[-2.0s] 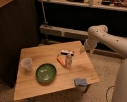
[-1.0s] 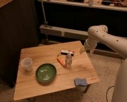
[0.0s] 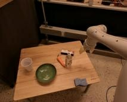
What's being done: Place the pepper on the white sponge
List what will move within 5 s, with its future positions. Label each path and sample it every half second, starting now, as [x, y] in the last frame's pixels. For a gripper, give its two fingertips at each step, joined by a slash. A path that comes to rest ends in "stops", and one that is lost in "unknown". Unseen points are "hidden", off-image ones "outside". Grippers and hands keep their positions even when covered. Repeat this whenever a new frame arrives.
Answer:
robot's right gripper: [78, 52]/[88, 50] [64, 46]/[75, 41] [52, 48]/[61, 40] [51, 46]/[60, 39] [52, 44]/[60, 38] [56, 46]/[64, 41] [57, 48]/[64, 43] [59, 51]/[65, 46] [59, 52]/[65, 46] [58, 52]/[64, 46] [55, 57]/[60, 51]

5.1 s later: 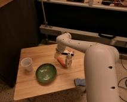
orange pepper: [61, 61] [61, 61] [61, 61] [61, 61] [62, 61] [62, 60] [61, 61] [62, 66] [70, 69] [77, 72] [77, 72]
robot's right gripper: [54, 58]/[60, 52] [55, 60]/[60, 54] [55, 61]/[60, 55] [55, 61]/[60, 56] [57, 59]/[59, 58] [58, 57]/[59, 56] [56, 58]/[57, 57] [58, 63]/[58, 61] [66, 66]/[66, 64] [71, 68]/[72, 66] [71, 68]/[72, 66]

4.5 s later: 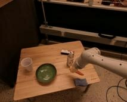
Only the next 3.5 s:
orange pepper: [77, 72] [77, 72] [78, 73] [78, 75] [79, 78] [80, 81] [81, 82] [81, 82]
robot's right gripper: [71, 68]/[72, 66] [71, 68]/[72, 66] [72, 68]/[72, 66] [74, 73]/[74, 71] [74, 77]/[74, 75] [76, 80]/[76, 77] [77, 81]/[76, 78] [77, 82]/[76, 77]

